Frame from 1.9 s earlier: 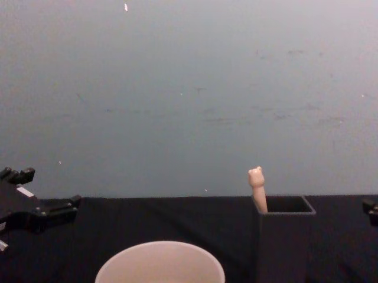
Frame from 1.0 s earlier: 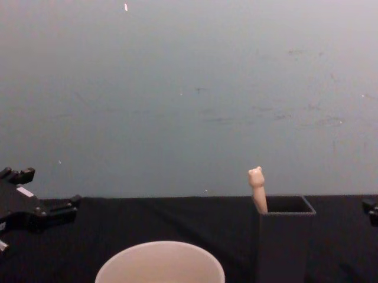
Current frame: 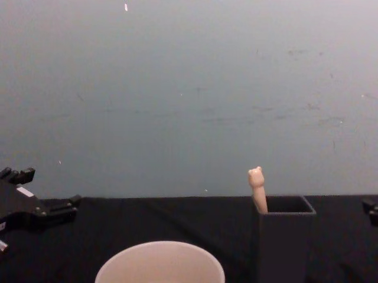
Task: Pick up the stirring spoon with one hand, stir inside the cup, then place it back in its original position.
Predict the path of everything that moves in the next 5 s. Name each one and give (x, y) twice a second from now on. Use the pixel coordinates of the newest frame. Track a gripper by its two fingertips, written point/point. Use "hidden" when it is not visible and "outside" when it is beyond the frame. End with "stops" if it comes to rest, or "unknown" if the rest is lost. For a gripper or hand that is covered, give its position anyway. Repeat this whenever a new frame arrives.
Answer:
robot's right gripper: (369, 205)/outside (367, 199)/outside (344, 170)/outside (302, 178)/(337, 160) (264, 200)/(295, 177) (246, 195)/(279, 174) (237, 194)/(270, 174) (235, 197)/(269, 176) (236, 196)/(269, 176) (242, 191)/(261, 180) (251, 187)/(257, 183)

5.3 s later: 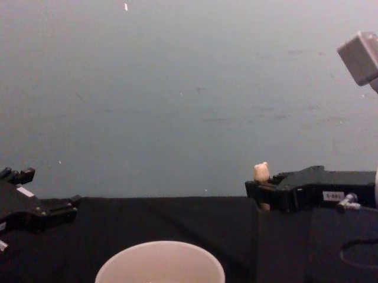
spoon with bear-shaped handle: (266, 224) (271, 192) (277, 149) (272, 114) (237, 121) (198, 156) (180, 195) (170, 231) (171, 246) (175, 244) (184, 244)
robot's right gripper: (251, 187)/(257, 183) (256, 164)/(263, 160) (270, 106)/(277, 103) (273, 64)/(281, 62) (231, 71)/(239, 69) (194, 107)/(202, 103) (172, 146)/(180, 141) (163, 186)/(172, 179) (164, 204)/(172, 197) (168, 200)/(176, 193) (179, 201)/(187, 194)

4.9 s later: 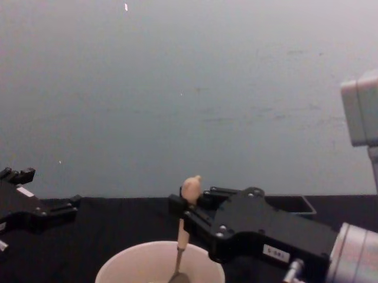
spoon with bear-shaped handle: (181, 244) (194, 245) (187, 265) (173, 259) (159, 251) (171, 245) (191, 243) (188, 259) (167, 264) (155, 249) (169, 248)
robot's right gripper: (176, 201)/(184, 194) (189, 200)/(197, 193) (180, 221)/(188, 213) (158, 226)/(167, 218) (150, 207)/(159, 200) (163, 196)/(171, 190) (188, 197)/(195, 191) (183, 213)/(191, 206) (162, 216)/(170, 209) (148, 205)/(157, 198) (170, 188)/(178, 182)

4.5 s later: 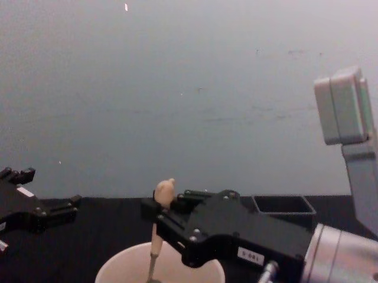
spoon with bear-shaped handle: (155, 249) (169, 248) (183, 248) (188, 247) (177, 246) (166, 246) (170, 229) (178, 207) (186, 185) (212, 142) (265, 114)
robot's right gripper: (148, 205)/(157, 198) (170, 188)/(178, 182) (187, 197)/(194, 191) (184, 218)/(191, 211) (157, 223)/(165, 215) (156, 206)/(164, 199) (178, 200)/(186, 194) (182, 198)/(190, 192) (186, 146)/(194, 140) (207, 94)/(215, 89) (269, 68)/(278, 64)

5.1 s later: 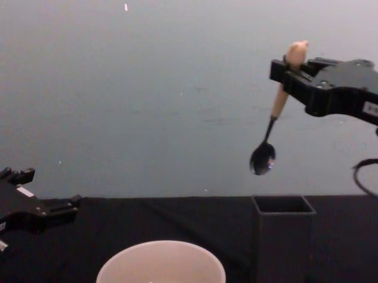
spoon with bear-shaped handle: (276, 110) (283, 132) (285, 156) (285, 181) (284, 204) (283, 218) (281, 226) (270, 227) (265, 227) stops
robot's right gripper: (278, 68)/(286, 64) (285, 95)/(293, 90) (279, 108)/(288, 104) (279, 141)/(287, 137) (278, 166)/(286, 162) (273, 183)/(282, 179) (273, 186)/(281, 182) (263, 189)/(288, 176) (254, 194)/(298, 172) (259, 136)/(304, 119) (333, 142)/outside

